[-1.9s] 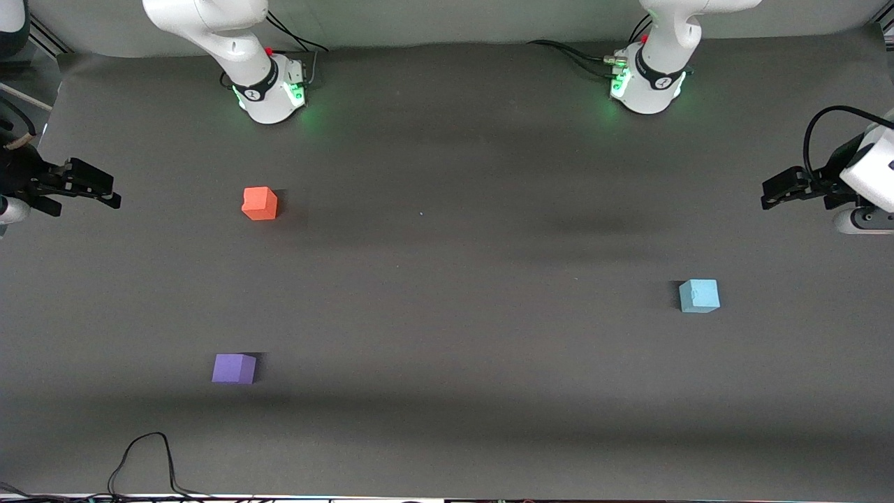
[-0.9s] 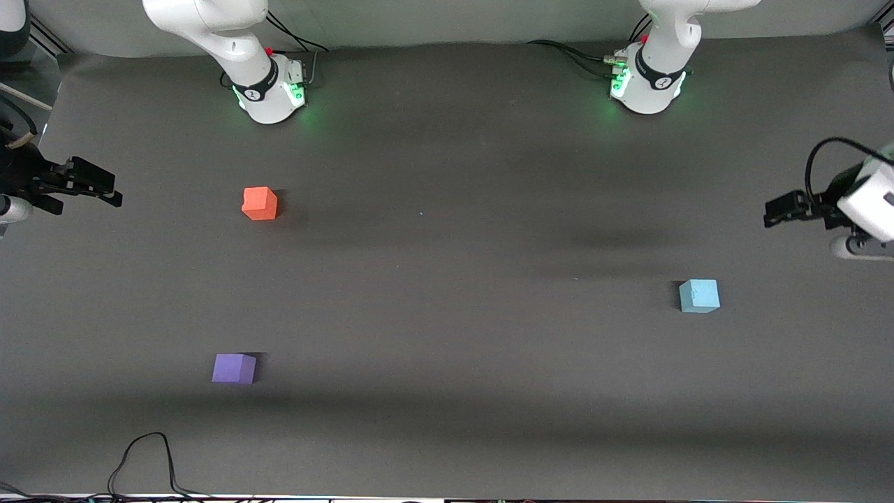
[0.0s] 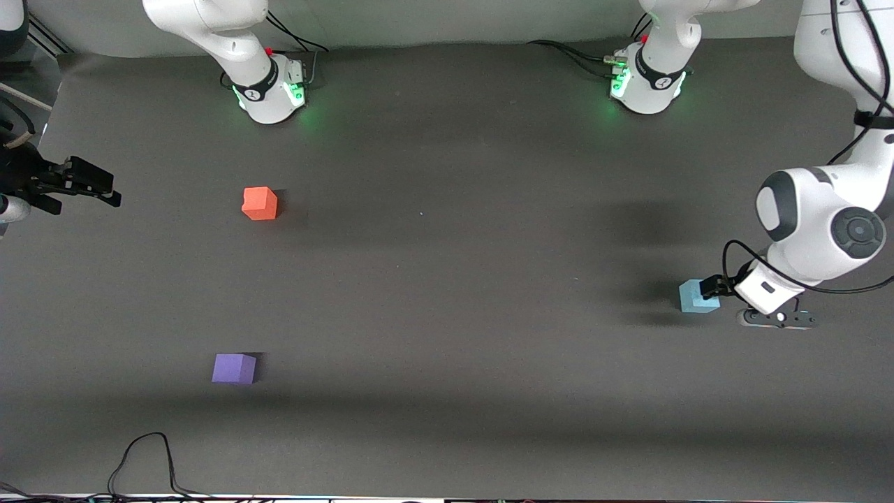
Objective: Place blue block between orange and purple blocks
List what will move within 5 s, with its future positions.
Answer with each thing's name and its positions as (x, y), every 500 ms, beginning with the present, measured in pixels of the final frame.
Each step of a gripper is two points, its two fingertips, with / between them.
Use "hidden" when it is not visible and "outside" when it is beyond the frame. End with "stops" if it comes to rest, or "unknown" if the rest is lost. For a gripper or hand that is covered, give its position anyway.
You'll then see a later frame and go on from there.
light blue block: (700, 295) (700, 295) (700, 295) (705, 295) (744, 283) (690, 254) (567, 233) (444, 212) (423, 233) (426, 246) (426, 247)
robot's left gripper: (707, 296)/(750, 297) (691, 297)/(730, 299) (684, 296)/(719, 297) (691, 299)/(713, 299) (734, 281)/(760, 281) (678, 257)/(707, 254) (488, 223)/(516, 219) (404, 207)/(428, 208) (408, 239)/(429, 239) (413, 249)/(437, 248) (411, 245)/(449, 241)
robot's right gripper: (63, 209)/(117, 202) (59, 209)/(114, 202) (57, 203)/(112, 197) (59, 204)/(114, 197) (63, 205)/(117, 198) (64, 200)/(118, 194) (66, 202)/(120, 195) (91, 215)/(141, 206) (113, 235)/(159, 227) (133, 251)/(178, 243) (141, 253)/(187, 243)

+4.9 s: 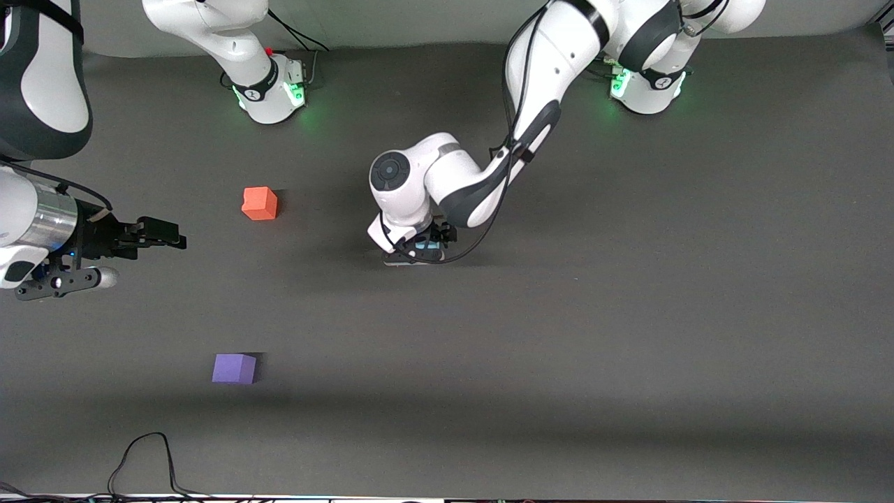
light blue block: (426, 247) (426, 247) (426, 247) (426, 247) (426, 247) (426, 247) (426, 247) (426, 247) (425, 246) (425, 245) (369, 213)
robot's left gripper: (407, 246)/(444, 244) (479, 279)/(524, 271) (658, 280)/(706, 274) (732, 240)/(785, 241) (758, 222)/(815, 225) (760, 213)/(819, 217) stops
robot's right gripper: (139, 253)/(183, 244) (151, 254)/(196, 242) (228, 234)/(275, 223) (357, 179)/(406, 177) (390, 179)/(438, 177) (397, 212)/(440, 207) (397, 237)/(435, 233) (403, 254)/(439, 250) (413, 254)/(436, 252) (410, 248)/(431, 246) (339, 205)/(368, 202)

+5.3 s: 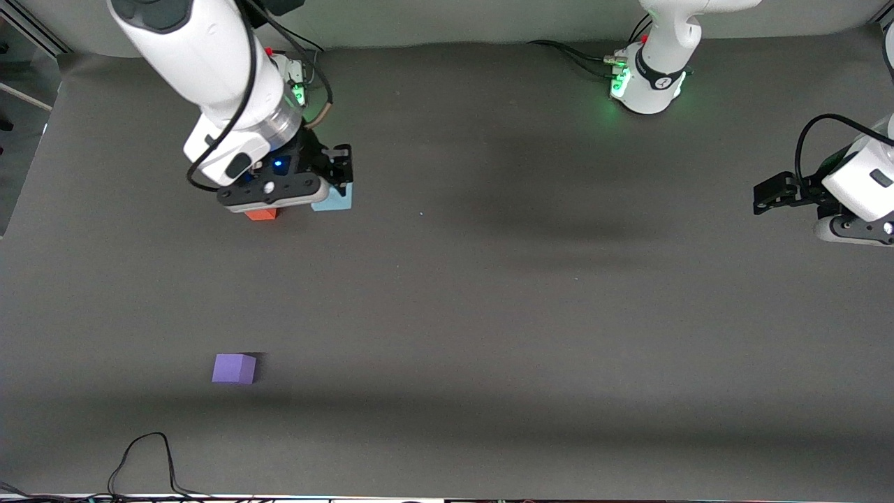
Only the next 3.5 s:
light blue block: (332, 191) (241, 216) (145, 233) (162, 252) (215, 277) (240, 282) (247, 284) (247, 284)
robot's right gripper: (313, 195)/(342, 191) (212, 226)/(242, 223) (124, 245)/(152, 243) (147, 262)/(172, 261) (201, 285)/(222, 282) (229, 291)/(248, 289) (231, 292)/(259, 288) (187, 287)/(225, 281)

